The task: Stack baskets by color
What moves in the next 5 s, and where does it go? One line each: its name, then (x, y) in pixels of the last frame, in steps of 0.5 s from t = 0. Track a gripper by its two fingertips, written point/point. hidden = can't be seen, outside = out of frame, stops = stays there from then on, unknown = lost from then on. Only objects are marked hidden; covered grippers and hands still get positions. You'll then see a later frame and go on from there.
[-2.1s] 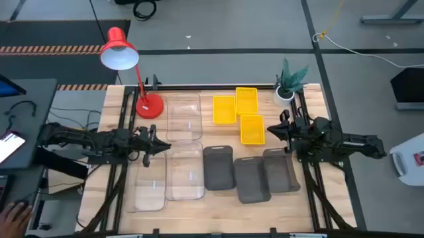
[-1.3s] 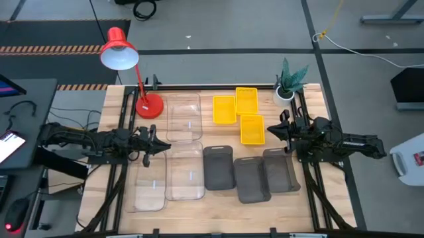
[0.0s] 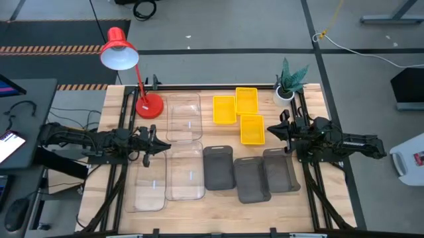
robot's right gripper: (267, 128)/(267, 128) (273, 117)/(273, 117) (272, 120)/(271, 120) (260, 126)/(260, 126) (252, 124)/(252, 124) (247, 130)/(248, 127) (245, 139)/(246, 135) (247, 146)/(248, 139) (250, 149)/(251, 142) (252, 146)/(252, 145) (256, 142)/(256, 142)

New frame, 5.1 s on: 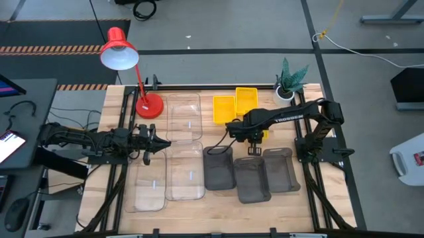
yellow basket: (255, 124) (250, 108) (248, 97) (248, 99) (249, 100) stops
robot's right gripper: (255, 140)/(255, 140) (248, 126)/(248, 126) (245, 111)/(245, 111) (248, 113)/(248, 113) (246, 114)/(247, 110) (231, 120)/(232, 117) (220, 123)/(221, 119) (222, 127)/(222, 122) (223, 127)/(223, 123) (225, 126)/(225, 125) (227, 122)/(227, 122)

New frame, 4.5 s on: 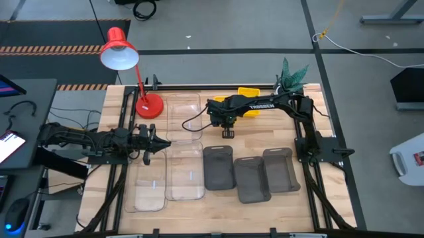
yellow basket: (225, 110) (227, 105) (233, 98) (244, 94) (250, 97) (250, 102) stops
robot's right gripper: (225, 126)/(225, 125) (227, 122)/(227, 122) (230, 113)/(230, 113) (245, 107)/(245, 107) (249, 111)/(249, 110) (249, 115)/(249, 113) (247, 116)/(248, 112) (248, 116)/(249, 109) (242, 118)/(244, 111) (241, 132)/(243, 124) (243, 154)/(243, 147)

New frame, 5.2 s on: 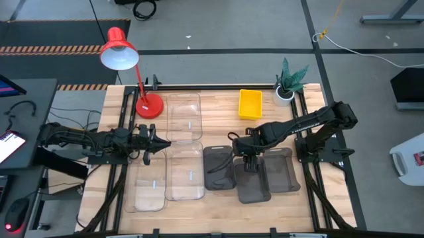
dark gray basket: (252, 180) (252, 180) (252, 179) (251, 176) (256, 172) (267, 168) (283, 167) (286, 167) (282, 172) stops
robot's right gripper: (245, 159)/(245, 151) (247, 161)/(247, 154) (248, 161)/(249, 158) (250, 158)/(250, 158) (251, 151)/(251, 151) (264, 147)/(264, 147) (280, 144)/(280, 144) (284, 146)/(284, 146) (278, 153)/(278, 152) (276, 156)/(276, 151) (269, 159)/(271, 151)

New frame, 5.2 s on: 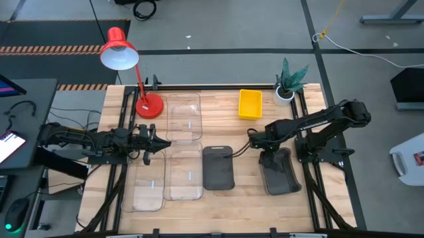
dark gray basket: (280, 172) (270, 168) (260, 163) stops
dark gray basket: (280, 173) (270, 169) (260, 164) stops
robot's right gripper: (265, 158)/(268, 150) (254, 153)/(259, 147) (250, 147)/(256, 142) (255, 141)/(260, 134) (236, 140)/(239, 132) (219, 149)/(220, 140) (217, 152)/(217, 144) (217, 153)/(217, 145) (220, 156)/(220, 149) (223, 153)/(223, 151) (227, 146)/(227, 146)

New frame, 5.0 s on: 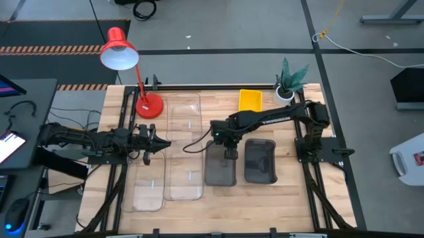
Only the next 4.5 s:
dark gray basket: (221, 163) (227, 151) (246, 151) (257, 154) (263, 158) (261, 163) (256, 166) stops
robot's right gripper: (227, 146)/(227, 146) (232, 134)/(232, 133) (248, 131)/(248, 131) (264, 133)/(264, 133) (268, 136)/(268, 136) (264, 145)/(264, 144) (261, 150)/(261, 148) (259, 148)/(260, 141) (248, 139)/(249, 130) (242, 137)/(243, 128)

